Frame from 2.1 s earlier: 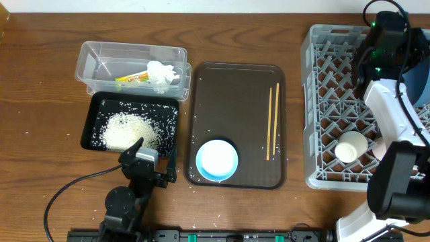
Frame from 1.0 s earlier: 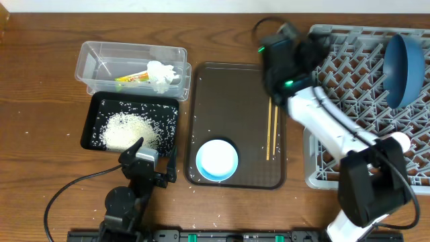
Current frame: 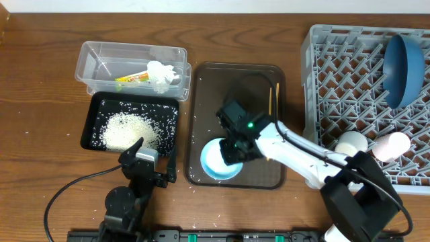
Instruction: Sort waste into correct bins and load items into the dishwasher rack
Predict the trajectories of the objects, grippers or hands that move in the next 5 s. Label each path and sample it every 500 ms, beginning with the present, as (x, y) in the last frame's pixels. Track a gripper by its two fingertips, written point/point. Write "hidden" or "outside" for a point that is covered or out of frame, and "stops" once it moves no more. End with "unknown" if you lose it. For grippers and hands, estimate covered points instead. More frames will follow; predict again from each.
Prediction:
light blue bowl: (222, 159) (229, 158) (230, 157) (262, 129) (331, 81) (376, 68) (371, 81) (364, 83) stops
robot's right gripper: (227, 160)/(236, 158) (231, 152)/(244, 149) (242, 153)/(251, 151) (268, 134)/(268, 134) (381, 92)/(381, 92) (381, 68)/(381, 68) (384, 77)/(384, 77) (363, 77)/(377, 73) (346, 69)/(375, 61) (271, 106)/(290, 103) (257, 124)/(272, 126)

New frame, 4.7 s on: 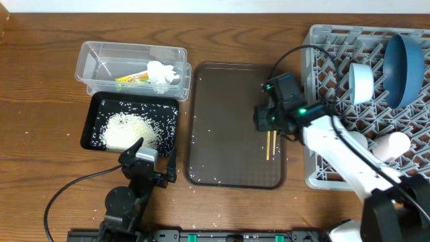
wooden chopstick: (269, 124) (268, 122) (271, 118) (295, 106) (319, 93) stops
wooden chopstick: (275, 119) (275, 119) (275, 119) (275, 119) (275, 119) (274, 119) (273, 120) (295, 88) (308, 79) (315, 84) (320, 89)
robot's right gripper: (255, 118)/(270, 117) (261, 125)/(269, 126) (273, 108)/(273, 108) (325, 78)/(325, 78) (303, 88)/(321, 87) (260, 116)/(275, 116) (272, 119)/(276, 120) (278, 104)/(278, 104) (326, 74)/(327, 74) (296, 82)/(324, 78) (274, 136)/(312, 115)

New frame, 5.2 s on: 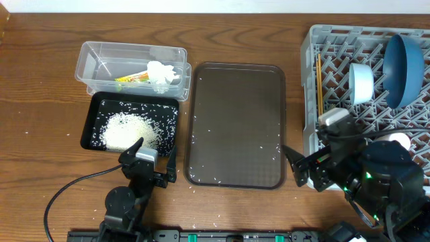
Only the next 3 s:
robot's right gripper: (284, 147)/(323, 125) (300, 116)/(341, 105) (305, 140)/(342, 132) (303, 141)/(338, 134) stops

